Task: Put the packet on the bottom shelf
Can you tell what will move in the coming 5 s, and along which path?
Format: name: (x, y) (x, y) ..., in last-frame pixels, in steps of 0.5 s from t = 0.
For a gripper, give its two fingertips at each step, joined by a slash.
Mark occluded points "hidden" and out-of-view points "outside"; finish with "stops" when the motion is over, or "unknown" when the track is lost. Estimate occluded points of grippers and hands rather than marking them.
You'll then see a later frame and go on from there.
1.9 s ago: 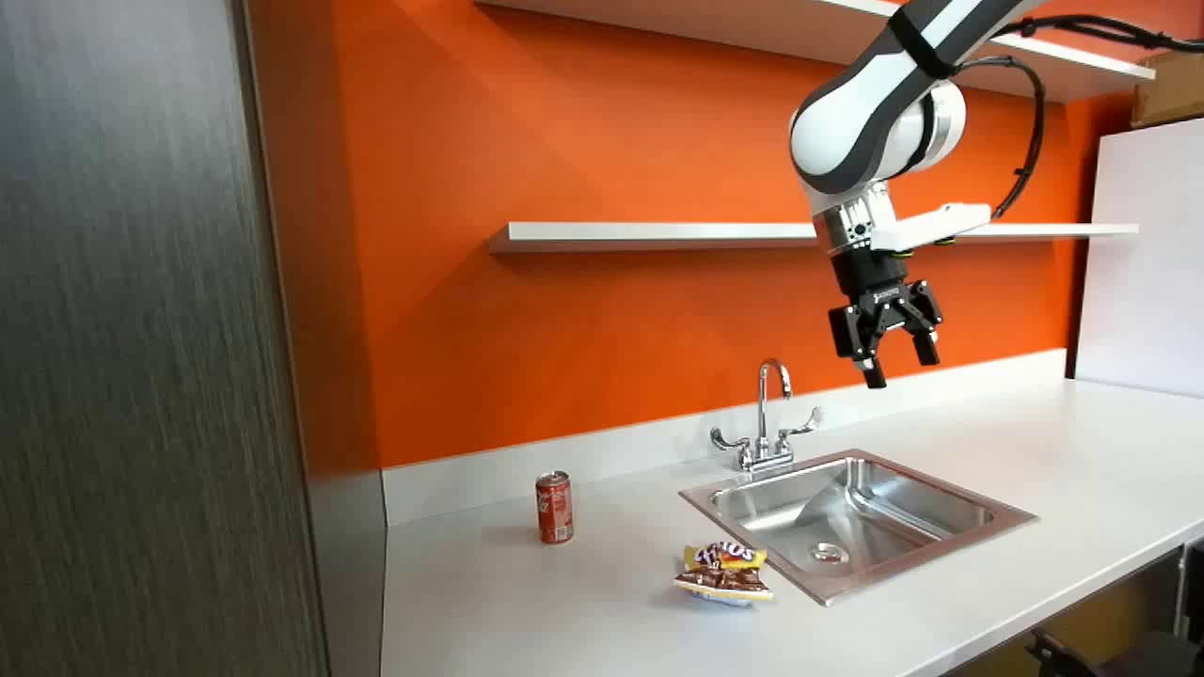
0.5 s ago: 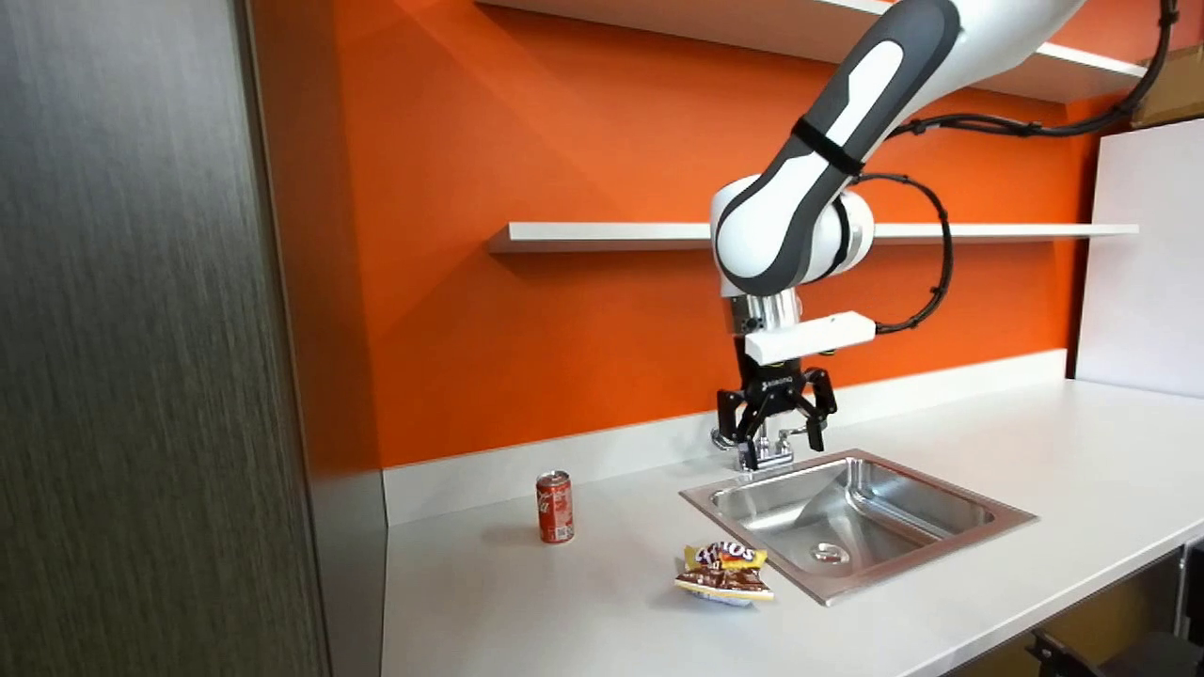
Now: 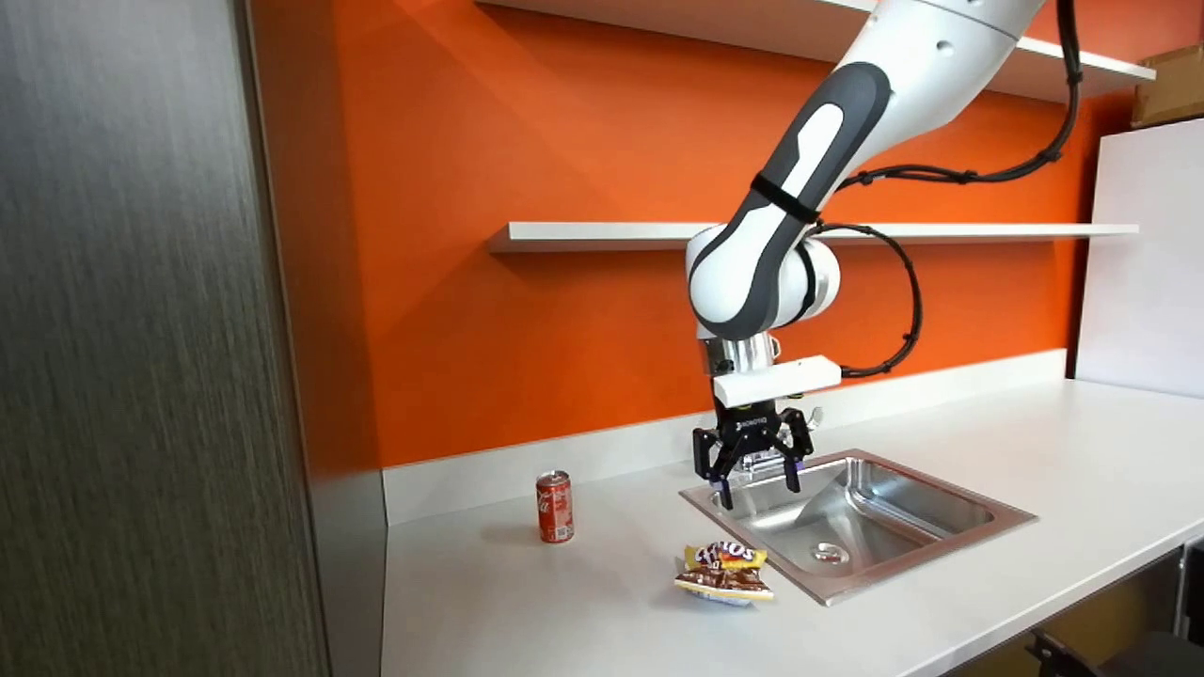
gripper: (790, 490)/(731, 507) (776, 518)/(714, 531) (767, 537)/(704, 547) (762, 543)/(699, 549) (768, 541)/(705, 543) (771, 544)/(708, 545) (771, 547)/(709, 547) (771, 555)/(708, 556) (754, 563)/(724, 563) (738, 563)/(737, 563) (737, 558)/(736, 558)

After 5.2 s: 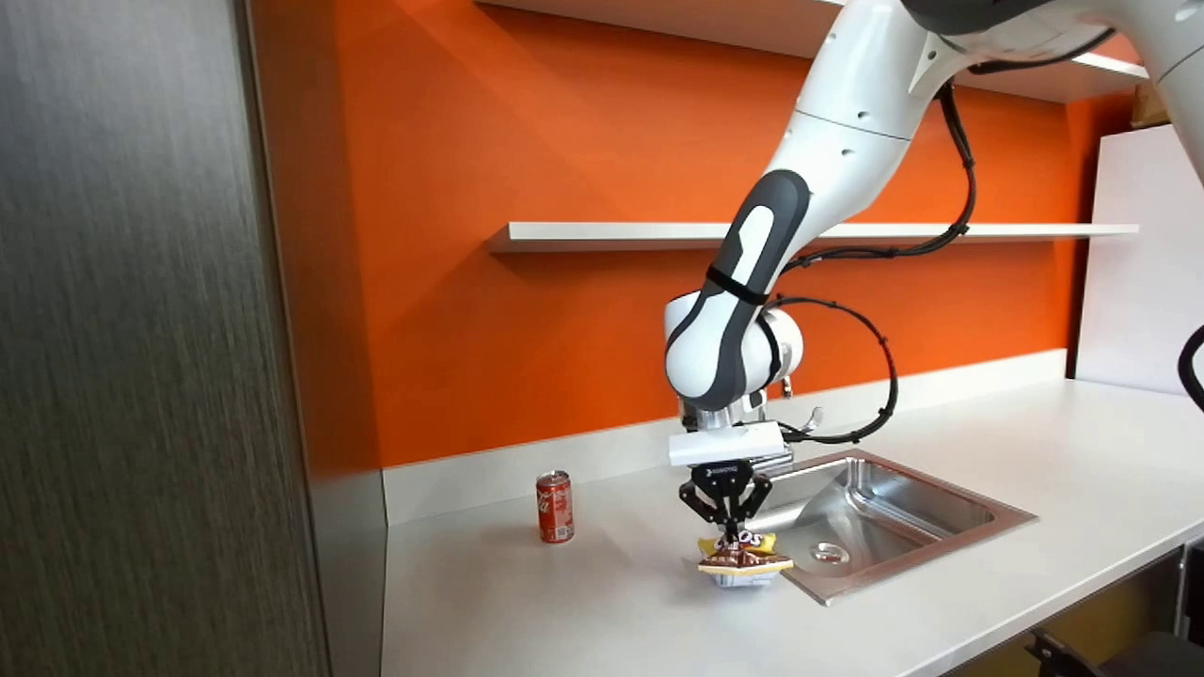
yellow and brown snack packet: (743, 559) (738, 506) (737, 438) (737, 370) (713, 303) (687, 237) (663, 190) (642, 193) (624, 194) (619, 206) (625, 209)
gripper: (735, 546)/(734, 546) (731, 496)/(731, 496) (734, 431)/(733, 431) (733, 356)/(732, 356) (704, 270)/(704, 270) (678, 201)/(678, 201) (661, 172)/(660, 172) (639, 182)/(639, 182) (620, 177)/(620, 177) (614, 199)/(613, 199) (626, 203)/(607, 204)

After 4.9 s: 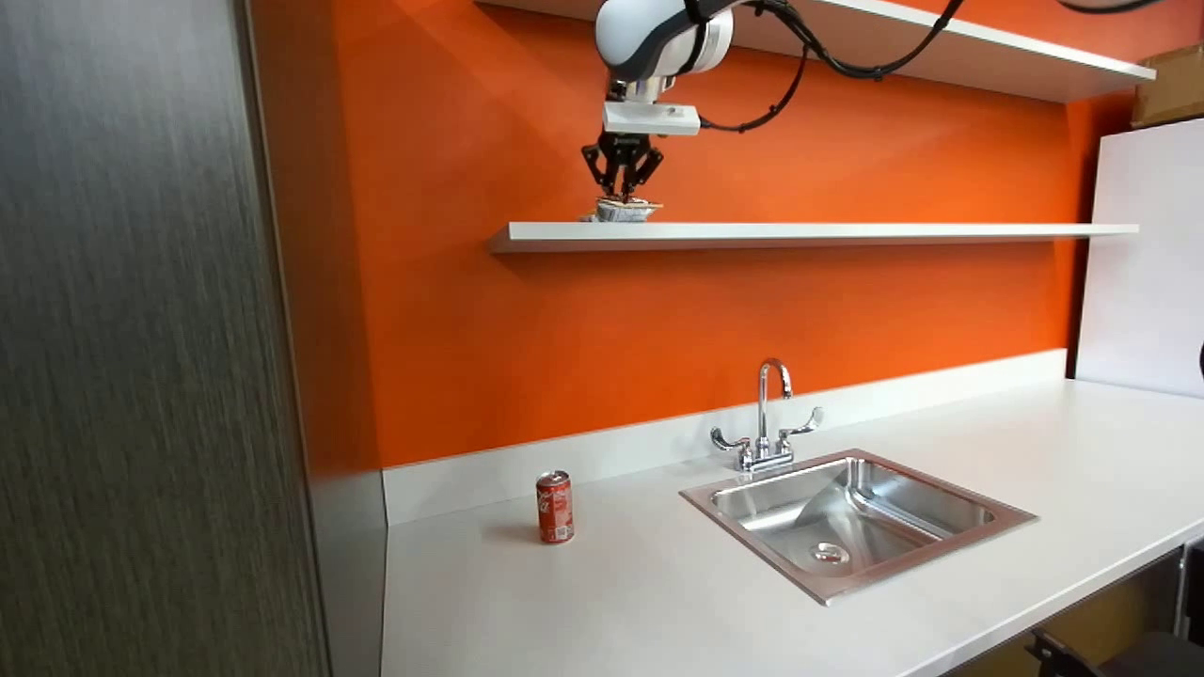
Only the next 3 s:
gripper: (622, 204)/(610, 205) (637, 192)/(598, 194) (653, 165)/(604, 167) (704, 153)/(652, 160) (778, 199)/(729, 212) (829, 296)/(787, 309) (856, 353)/(813, 368)

